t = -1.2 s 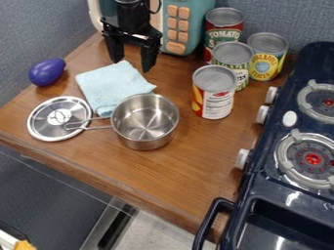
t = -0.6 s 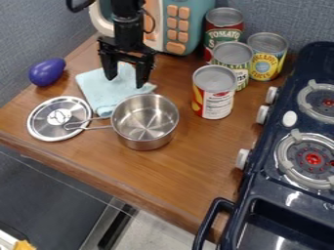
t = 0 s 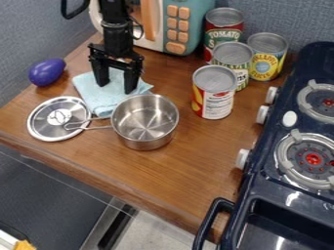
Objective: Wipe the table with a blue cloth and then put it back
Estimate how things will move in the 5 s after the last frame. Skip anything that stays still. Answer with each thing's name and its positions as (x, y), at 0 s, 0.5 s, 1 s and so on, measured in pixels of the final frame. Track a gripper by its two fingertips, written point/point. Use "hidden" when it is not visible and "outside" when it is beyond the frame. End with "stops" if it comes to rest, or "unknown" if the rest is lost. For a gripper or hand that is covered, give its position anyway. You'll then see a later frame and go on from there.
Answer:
light blue cloth: (110, 90) (108, 93) (104, 98) (99, 105) (103, 101) (109, 94) (117, 79) (124, 67) (121, 77) (117, 88) (112, 101)
steel pan with wire handle: (142, 122) (142, 122) (142, 122) (142, 124) (142, 125) (142, 126) (142, 126) (142, 126) (142, 126) (143, 126) (143, 130)
black robot gripper: (102, 86)/(128, 93) (102, 88)/(127, 99) (99, 94)/(125, 103) (95, 101)/(123, 107) (98, 97)/(124, 104) (102, 90)/(126, 100) (110, 74)/(132, 84) (116, 63)/(137, 72) (112, 73)/(135, 82) (108, 84)/(133, 92) (104, 98)/(131, 103)

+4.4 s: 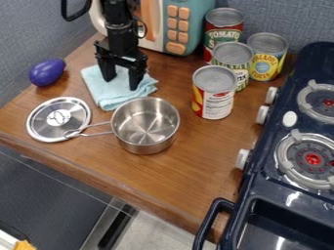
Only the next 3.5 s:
light blue cloth: (118, 85) (113, 98) (111, 102) (113, 93) (113, 92) (112, 92) (110, 96) (110, 94)
black robot gripper: (109, 81)/(133, 90) (105, 95)/(131, 101) (103, 99)/(130, 104) (103, 89)/(128, 98) (103, 88)/(128, 97) (103, 89)/(128, 98) (100, 89)/(126, 99) (102, 71)/(130, 82)

